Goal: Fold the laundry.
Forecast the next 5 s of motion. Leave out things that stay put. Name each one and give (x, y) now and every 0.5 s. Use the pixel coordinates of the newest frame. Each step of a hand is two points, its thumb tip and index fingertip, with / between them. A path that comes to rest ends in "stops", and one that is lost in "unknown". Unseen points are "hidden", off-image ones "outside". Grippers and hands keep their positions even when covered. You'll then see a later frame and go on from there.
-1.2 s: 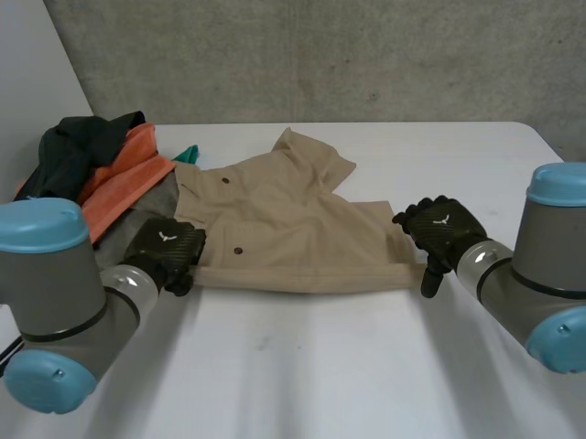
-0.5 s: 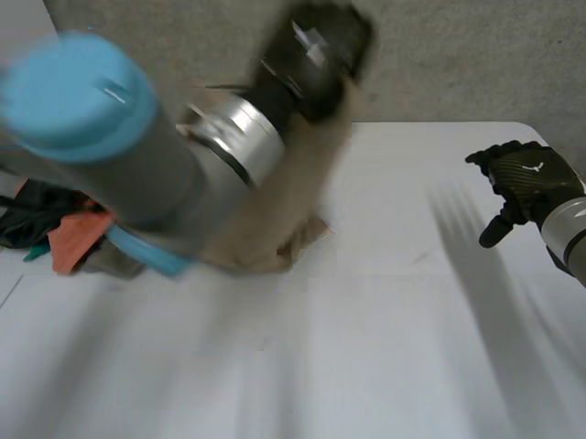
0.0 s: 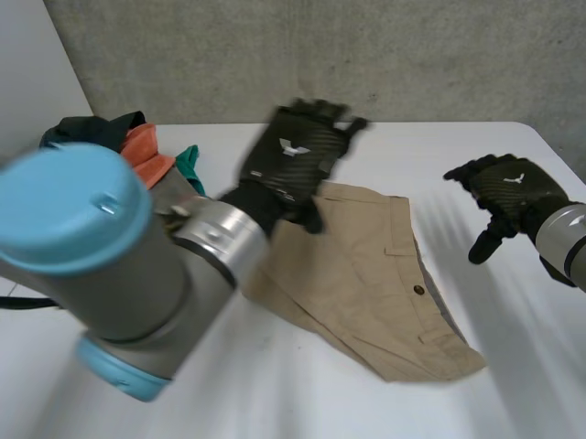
tan shorts: (353, 276) (353, 276) (349, 242) (334, 235) (318, 167) (310, 111) (294, 248) (292, 253) (288, 250) stops
left robot hand: (315, 229)/(363, 123) (264, 281)/(310, 211) (246, 228)/(277, 182) (222, 200)/(240, 168) (196, 230)/(211, 199) outside (213, 325)/(238, 259) (194, 354)/(218, 292) (198, 340)/(220, 296) (201, 326)/(223, 286) (199, 345)/(222, 302)
right robot hand: (475, 259)/(447, 177) (461, 358)/(424, 287) (470, 313)/(442, 263) (473, 248)/(452, 214) (462, 221)/(440, 192) outside (431, 282)/(403, 226) (438, 294)/(404, 237) (421, 294)/(389, 250) (408, 270)/(382, 237) (406, 270)/(381, 239)

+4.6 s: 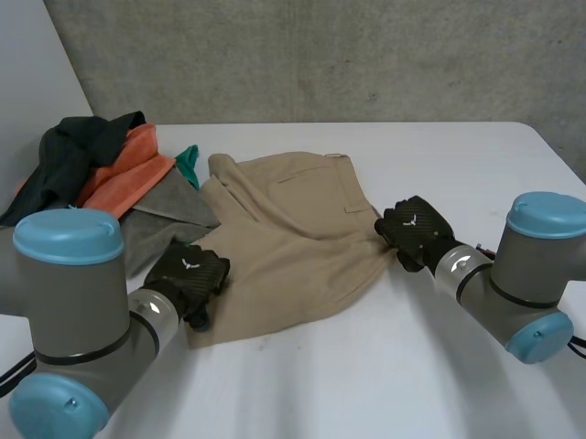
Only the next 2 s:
tan shorts: (284, 247) (286, 249) (305, 180) (325, 112) (341, 57)
left robot hand: (201, 327)/(223, 285) (199, 349)/(222, 306) outside outside outside

